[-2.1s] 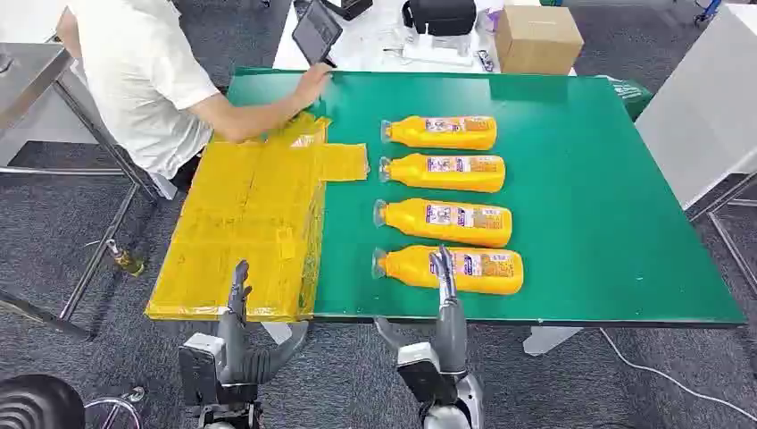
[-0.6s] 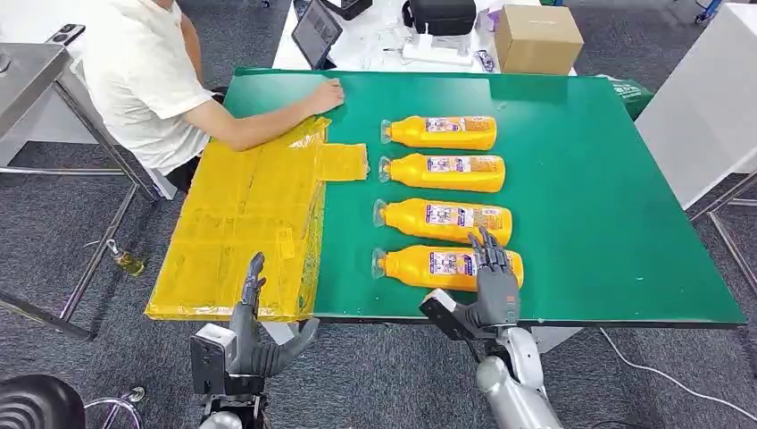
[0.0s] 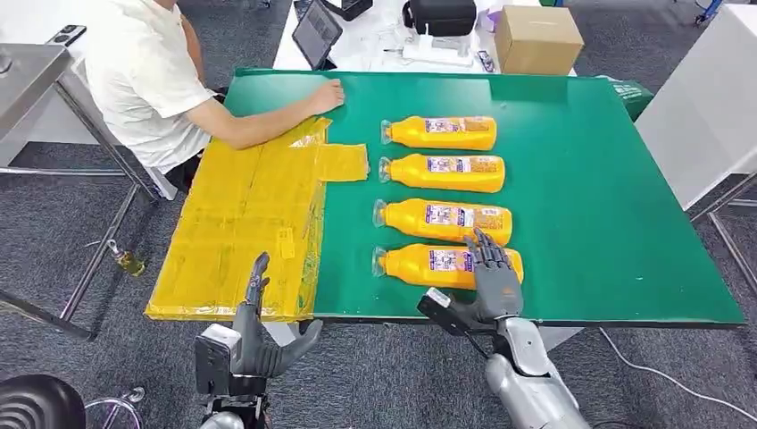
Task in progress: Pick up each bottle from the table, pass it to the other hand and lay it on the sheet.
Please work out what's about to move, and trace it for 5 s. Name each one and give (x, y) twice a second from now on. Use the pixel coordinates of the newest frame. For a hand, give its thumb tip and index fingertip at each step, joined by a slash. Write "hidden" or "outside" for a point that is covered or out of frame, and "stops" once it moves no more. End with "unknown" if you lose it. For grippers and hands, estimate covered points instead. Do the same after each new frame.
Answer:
orange juice bottle: (451, 267) (451, 269) (452, 260) (452, 257) (438, 256) (400, 260) (357, 275) (310, 300) (310, 305) (302, 306) (308, 310)
left robot hand: (319, 321)/(265, 254) (321, 324)/(267, 255) (323, 325)/(273, 256) (322, 324)/(271, 257) (324, 324)/(275, 261) (330, 326)/(288, 263) (336, 326)/(294, 259) (336, 321)/(290, 252) (325, 318)/(298, 251) (315, 321)/(296, 271) (326, 327)/(304, 274)
right robot hand: (435, 301)/(467, 238) (446, 299)/(473, 236) (466, 286)/(475, 242) (473, 287)/(478, 241) (467, 291)/(466, 243) (431, 299)/(430, 251) (385, 316)/(389, 264) (341, 341)/(341, 282) (328, 347)/(336, 290) (322, 351)/(324, 290) (324, 358)/(327, 287)
person's right hand: (332, 81)/(342, 85) (332, 82)/(342, 87) (334, 83)/(343, 88) (332, 85)/(342, 90) (331, 86)/(340, 91) (330, 84)/(339, 89) (286, 62)/(294, 63) (177, 9)/(182, 0) (173, 12)/(173, 0) (265, 23)/(276, 17) (329, 76)/(339, 79)

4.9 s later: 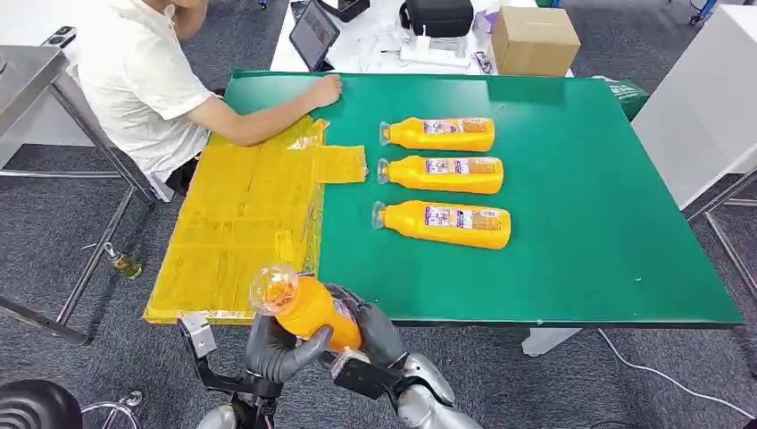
orange juice bottle: (309, 309) (303, 312) (249, 289) (228, 274) (232, 267) (247, 269) (256, 267) (260, 262) (259, 268) (267, 262) (268, 265)
left robot hand: (328, 328)/(306, 275) (321, 324)/(296, 271) (278, 302)/(245, 255) (264, 290)/(237, 243) (269, 287)/(258, 237) (278, 289)/(282, 245) (287, 285)/(294, 240) (296, 275)/(298, 226) (291, 284)/(293, 229) (319, 290)/(325, 233) (339, 286)/(351, 223)
right robot hand: (324, 357)/(324, 286) (322, 365)/(337, 292) (436, 307)/(472, 236) (491, 283)/(536, 212) (498, 281)/(543, 212) (474, 283)/(508, 216) (461, 285)/(490, 221) (454, 288)/(481, 226) (455, 289)/(483, 230) (453, 288)/(480, 229) (451, 284)/(477, 226)
person's right hand: (329, 76)/(339, 79) (329, 76)/(339, 79) (329, 76)/(339, 79) (329, 76)/(339, 79) (329, 76)/(340, 80) (330, 79)/(340, 82) (330, 81)/(341, 84) (330, 83)/(341, 87) (330, 81)/(341, 84) (329, 78)/(339, 82) (351, 100)/(362, 106)
person's left hand: (167, 7)/(173, 0) (156, 7)/(151, 1) (217, 38)/(220, 30) outside outside outside outside outside outside outside outside

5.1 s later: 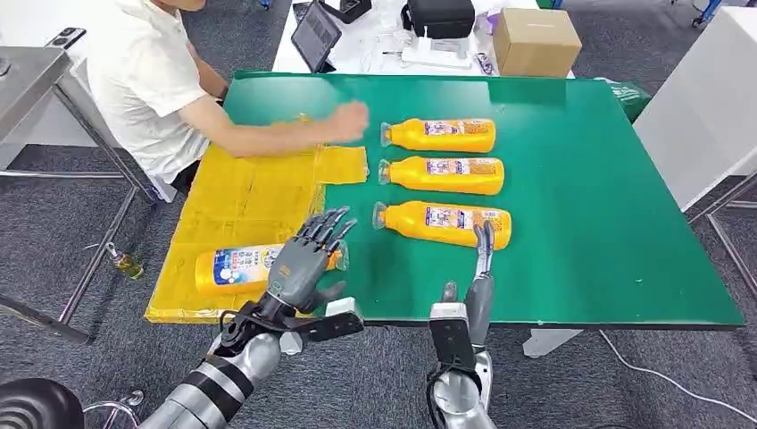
orange juice bottle: (269, 265) (269, 265) (269, 265) (269, 167) (276, 121) stops
orange juice bottle: (446, 223) (457, 252) (459, 262) (459, 263) (459, 263) (461, 254) (461, 251) (461, 250) (461, 247) (457, 239) (412, 243)
left robot hand: (343, 286)/(356, 220) (331, 286)/(288, 216) (328, 307)/(267, 233) (328, 307)/(266, 233) (341, 299)/(283, 223) (369, 288)/(320, 211) (372, 283)/(321, 203) (373, 284)/(322, 204) (375, 285)/(324, 208) (363, 286)/(313, 214) (359, 283)/(308, 223)
right robot hand: (451, 283)/(477, 225) (436, 289)/(483, 230) (454, 294)/(505, 237) (470, 294)/(503, 236) (488, 292)/(525, 233) (498, 279)/(526, 221) (489, 275)/(509, 215) (487, 275)/(497, 218) (493, 274)/(498, 226) (494, 273)/(494, 230) (447, 280)/(450, 235)
person's right hand: (356, 104)/(367, 111) (393, 207)/(400, 220) (360, 241)/(356, 269) (322, 161)/(313, 181) (324, 109)/(326, 128) (338, 145)/(347, 151) stops

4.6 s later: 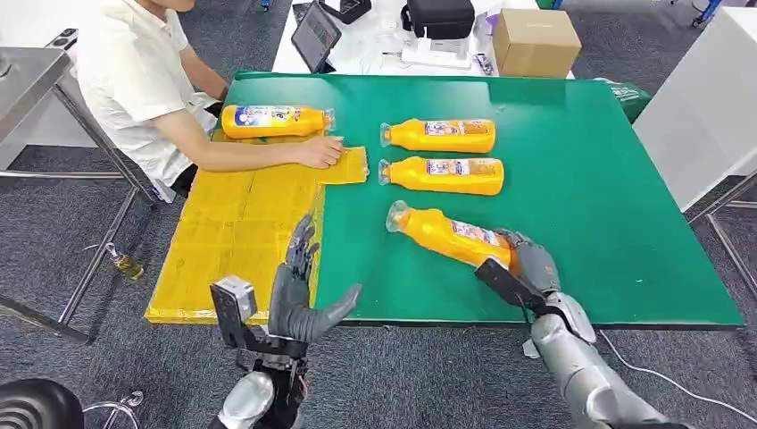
orange juice bottle: (455, 237) (401, 244) (350, 252) (319, 257) (317, 252) (313, 263) (275, 252) (260, 238) (273, 237) (283, 243) (286, 249)
left robot hand: (360, 286)/(310, 216) (359, 283)/(307, 224) (357, 277)/(305, 226) (349, 262)/(309, 205) (343, 261)/(319, 207) (338, 275)/(306, 223) (302, 268)/(259, 222) (286, 256)/(270, 213) (296, 255)/(301, 211) (302, 268)/(306, 212) (303, 277)/(307, 214)
right robot hand: (494, 273)/(493, 231) (435, 282)/(439, 236) (380, 294)/(388, 242) (346, 310)/(353, 249) (337, 316)/(349, 244) (356, 313)/(375, 244) (439, 296)/(476, 233) (493, 280)/(542, 219) (483, 280)/(528, 219) (465, 284)/(505, 226) (460, 285)/(499, 229)
person's right hand: (341, 137)/(343, 148) (339, 140)/(344, 147) (337, 142)/(345, 147) (337, 142)/(346, 147) (338, 142)/(347, 148) (338, 142)/(347, 148) (338, 142)/(348, 148) (338, 142)/(348, 148) (338, 144)/(346, 149) (337, 145)/(345, 150) (362, 152)/(368, 160)

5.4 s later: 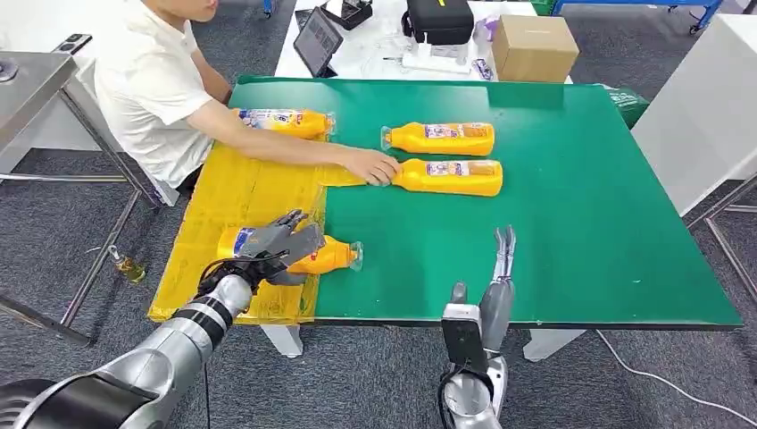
orange juice bottle: (286, 250) (286, 250) (276, 239) (268, 214) (264, 149) stops
orange juice bottle: (445, 174) (464, 233) (462, 251) (461, 265) (461, 265) (461, 265) (461, 265) (461, 264) (463, 256) (463, 252) (422, 257)
left robot hand: (304, 279)/(307, 214) (344, 262)/(306, 196) (348, 265)/(297, 204) (353, 269)/(292, 211) (357, 273)/(298, 213) (346, 276)/(285, 214) (343, 275)/(286, 215) (344, 272)/(289, 214) (349, 271)/(297, 215) (347, 273)/(299, 218) (346, 280)/(299, 233)
right robot hand: (459, 284)/(498, 230) (479, 293)/(517, 245) (459, 295)/(506, 241) (446, 296)/(496, 236) (466, 288)/(493, 227) (480, 282)/(493, 221) (476, 289)/(490, 228) (474, 290)/(488, 230) (479, 279)/(489, 227) (489, 281)/(493, 237) (454, 294)/(454, 246)
person's right hand: (395, 161)/(397, 173) (414, 222)/(418, 235) (371, 226)/(370, 241) (334, 212)/(328, 228) (319, 154)/(312, 170) (297, 217)/(295, 230) stops

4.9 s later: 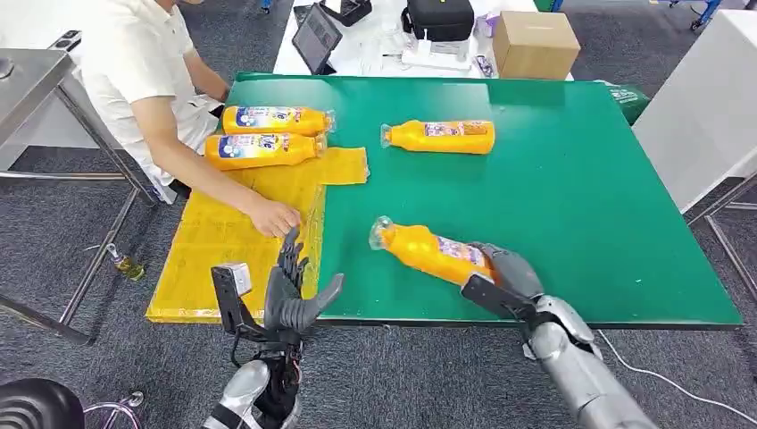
orange juice bottle: (440, 255) (349, 265) (334, 263) (336, 269) (330, 272) (331, 268) (314, 260) (296, 247) (279, 234) (279, 239) (283, 249)
left robot hand: (342, 275)/(296, 229) (361, 302)/(315, 251) (363, 297)/(313, 255) (365, 300)/(313, 257) (350, 294)/(319, 239) (354, 294)/(319, 243) (336, 278)/(295, 238) (315, 265)/(293, 223) (294, 252)/(291, 208) (296, 260)/(302, 211) (305, 273)/(316, 218)
right robot hand: (473, 289)/(471, 244) (378, 315)/(384, 255) (358, 315)/(358, 260) (358, 318)/(360, 265) (348, 324)/(352, 260) (344, 329)/(352, 242) (353, 317)/(374, 241) (403, 298)/(431, 226) (452, 279)/(487, 212) (451, 276)/(482, 213) (437, 278)/(462, 219)
person's right hand: (299, 214)/(296, 229) (298, 213)/(293, 226) (296, 212)/(291, 226) (302, 213)/(293, 228) (352, 114)/(357, 121) (349, 81)/(353, 91) (346, 82)/(349, 92) (346, 81)/(348, 92) (345, 81)/(347, 92) (345, 76)/(346, 88) (344, 70)/(346, 83)

